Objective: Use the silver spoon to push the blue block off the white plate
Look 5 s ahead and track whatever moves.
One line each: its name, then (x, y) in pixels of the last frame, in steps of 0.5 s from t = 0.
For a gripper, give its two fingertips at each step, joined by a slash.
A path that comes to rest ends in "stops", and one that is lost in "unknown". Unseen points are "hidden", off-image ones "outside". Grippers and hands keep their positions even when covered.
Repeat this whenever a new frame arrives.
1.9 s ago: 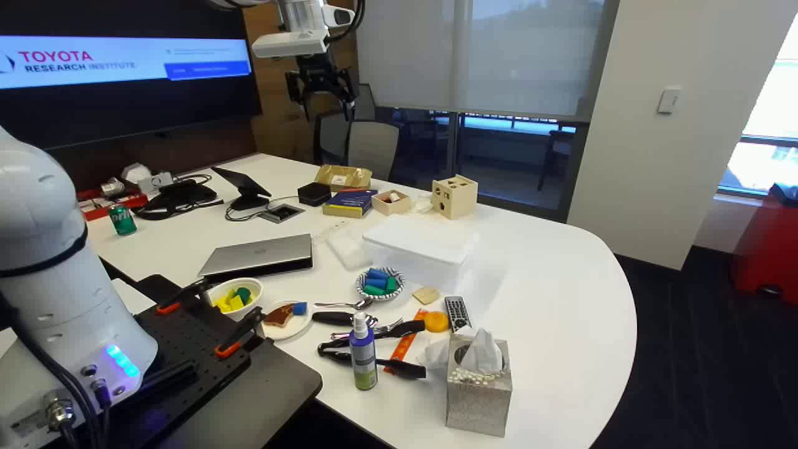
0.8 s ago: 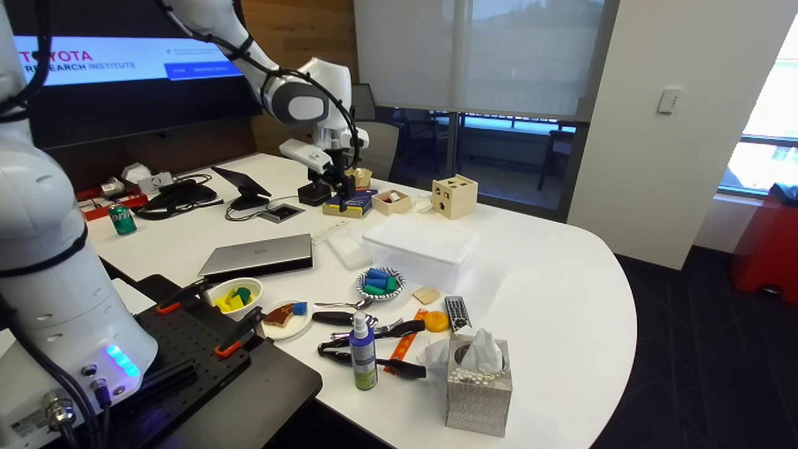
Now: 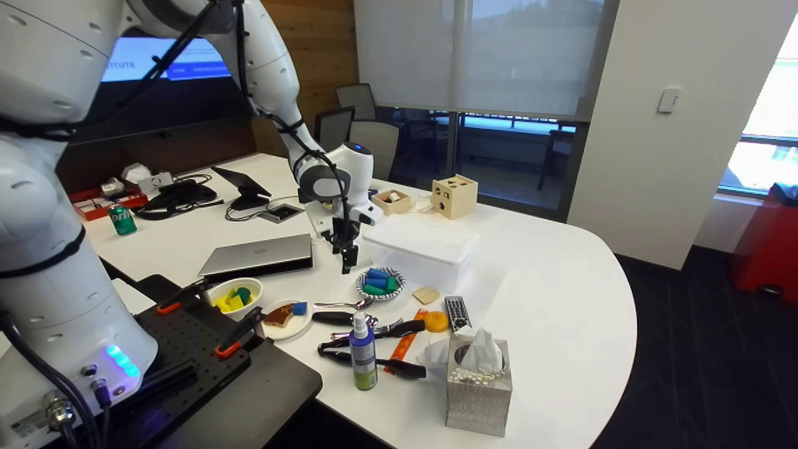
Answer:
silver spoon: (344, 304) (344, 304) (344, 304) (344, 304) (344, 304) (347, 298) (346, 298) (352, 281) (362, 257) (362, 245) (351, 247)
gripper: (347, 272)/(337, 254) (335, 295)/(333, 276) (343, 301)/(343, 281) (340, 310)/(341, 290) (344, 308)/(347, 294) (347, 300)/(347, 298) (347, 300)/(347, 298) (340, 293)/(340, 291) (364, 261)/(364, 259) (367, 242)/(366, 240) (349, 250)/(348, 248)

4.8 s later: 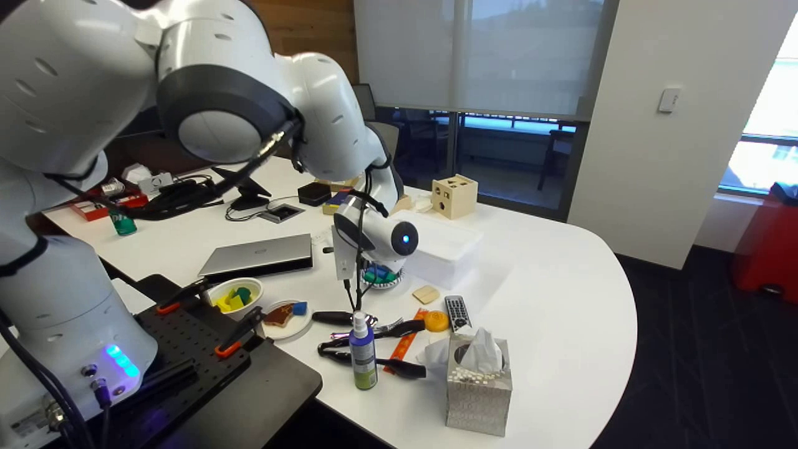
silver spoon: (350, 251) (352, 243) (352, 243) (352, 245) (352, 246) (353, 248) (356, 252) (358, 258) (361, 264) (362, 269) (368, 267)
blue block: (380, 266) hidden hidden hidden hidden hidden hidden hidden hidden (393, 273) (398, 275)
gripper: (352, 251)/(352, 249) (355, 240)/(355, 238) (355, 244)/(356, 242) (356, 250)/(357, 248) (348, 246)/(349, 244) (351, 249)/(352, 247) (350, 255)/(351, 253) (348, 261)/(349, 259) (355, 268)/(356, 266) (359, 272)/(359, 271) (365, 270)/(365, 269)

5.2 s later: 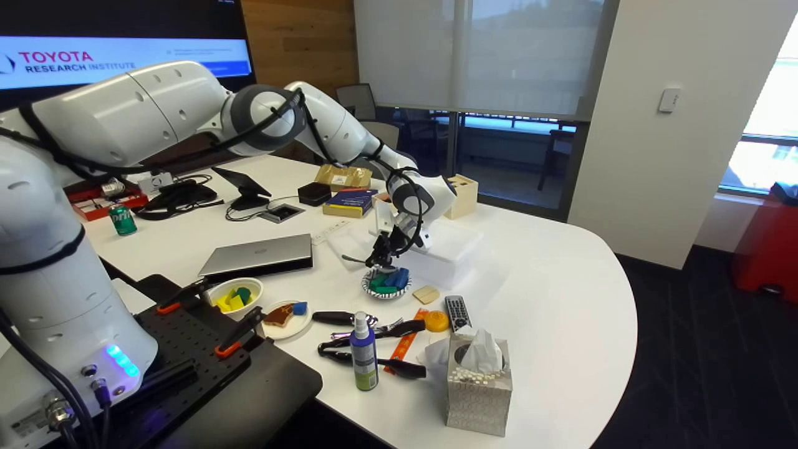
silver spoon: (370, 264) (370, 257) (359, 259) (351, 262) (353, 267) (356, 270) (368, 268) (377, 267) (386, 268) (389, 259) (377, 246)
blue block: (401, 276) (400, 277) (399, 277) (399, 277) hidden hidden hidden hidden (421, 269) stops
green block: (385, 289) (385, 289) (385, 289) (385, 289) (386, 288) (388, 287) (398, 286) stops
teal block: (378, 282) (378, 282) (378, 282) (378, 282) (379, 281) (382, 280) (392, 280) stops
gripper: (369, 266)/(369, 265) (367, 259)/(367, 257) (354, 260)/(354, 259) (344, 262)/(344, 260) (340, 268)/(341, 266) (352, 273)/(352, 271) (365, 271)/(366, 269) (374, 270)/(375, 268) (385, 273)/(385, 271) (391, 261)/(391, 259) (378, 246)/(378, 244)

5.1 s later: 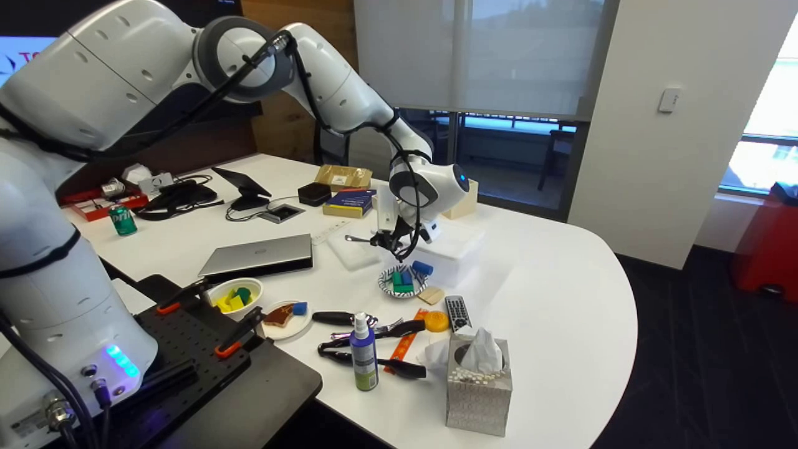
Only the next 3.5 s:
silver spoon: (374, 242) (355, 240) (338, 247) (336, 264) (334, 281) (341, 296) (344, 306) (344, 306)
gripper: (374, 245)/(374, 243) (354, 242)/(354, 240) (336, 249)/(337, 247) (328, 266)/(328, 264) (327, 282)/(327, 281) (340, 299)/(340, 297) (351, 295)/(354, 282) (371, 279)/(372, 257)

